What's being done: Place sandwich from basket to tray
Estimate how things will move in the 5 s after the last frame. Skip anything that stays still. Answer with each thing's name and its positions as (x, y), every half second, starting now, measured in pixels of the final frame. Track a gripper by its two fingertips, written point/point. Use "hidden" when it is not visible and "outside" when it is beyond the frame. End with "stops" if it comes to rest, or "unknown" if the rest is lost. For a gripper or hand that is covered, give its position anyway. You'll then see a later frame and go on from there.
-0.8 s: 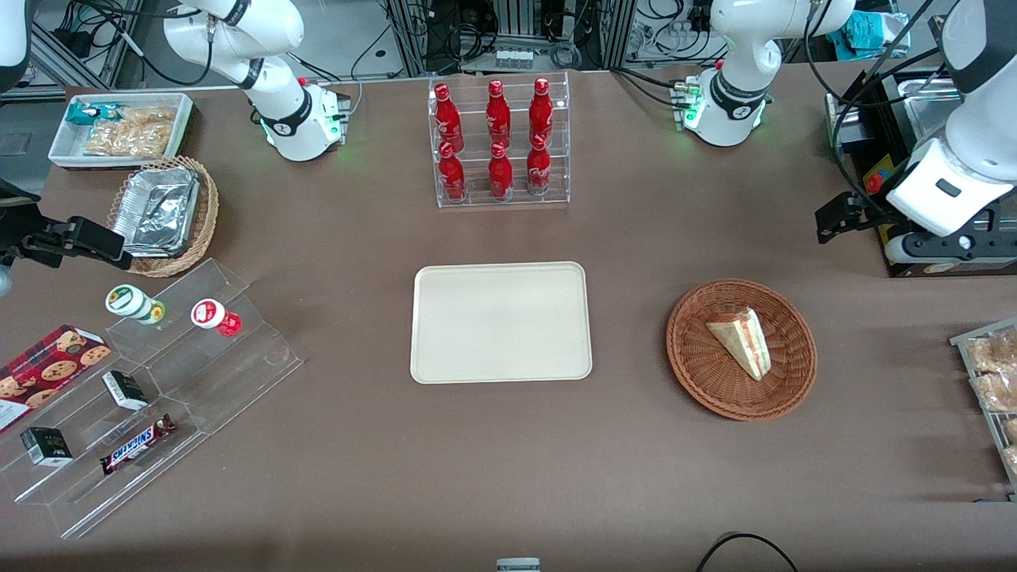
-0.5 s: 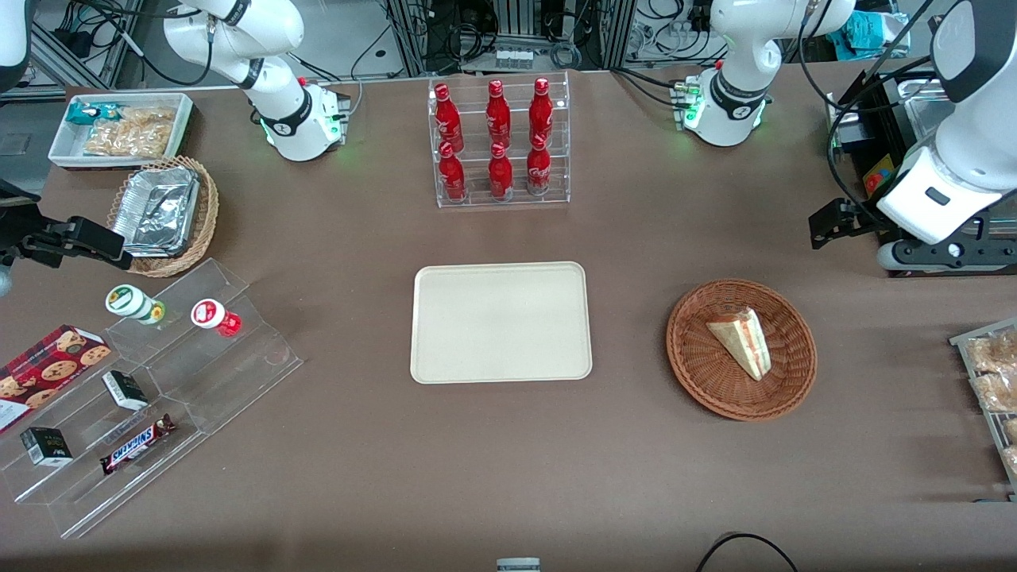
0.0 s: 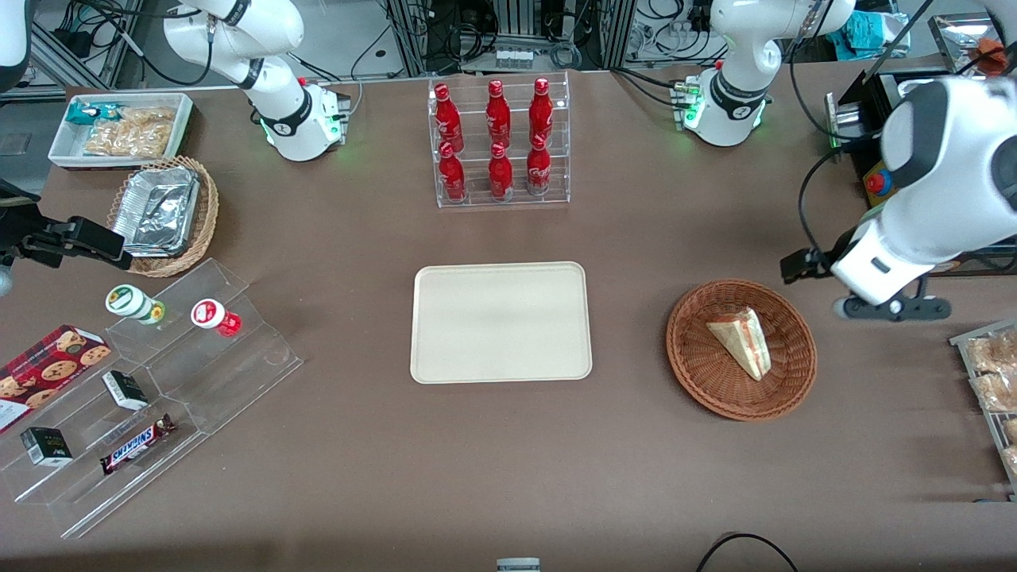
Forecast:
wrapped triangular sandwich: (742, 342) (742, 342) (742, 342) (742, 342) (741, 343) (692, 345) (600, 336) (533, 323) (507, 317) stops
gripper: (789, 278)/(846, 278) (753, 313)/(801, 307) (742, 333)/(776, 311) (729, 337)/(758, 312) (738, 335)/(748, 326) (699, 326)/(705, 325) (595, 316)/(602, 315) (520, 301)/(527, 300) (501, 298)/(507, 297) (492, 300)/(514, 297) (490, 297)/(536, 288)

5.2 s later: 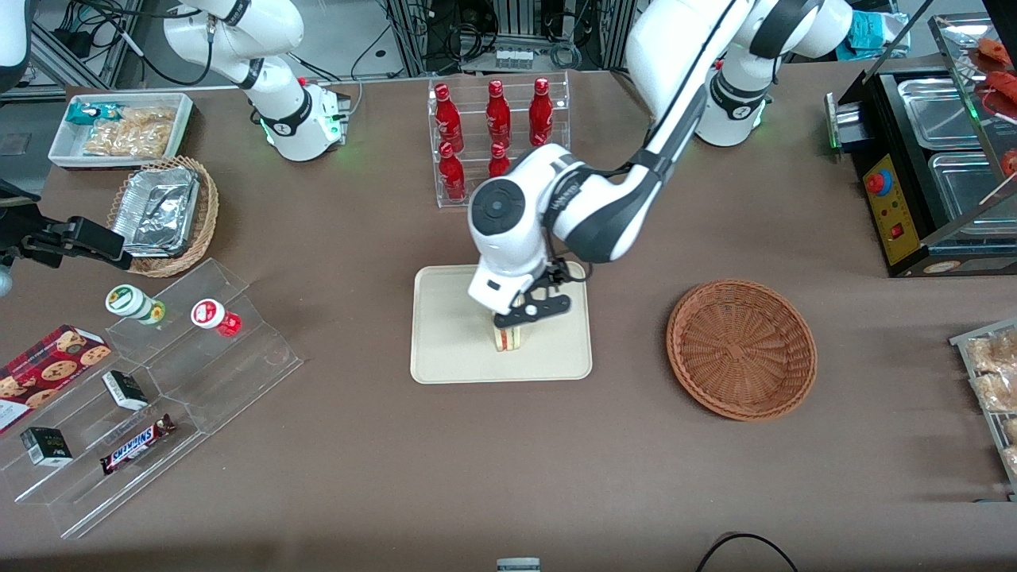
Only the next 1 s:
gripper: (508, 301)/(553, 289) (614, 311)/(663, 297) (708, 275)/(760, 266)

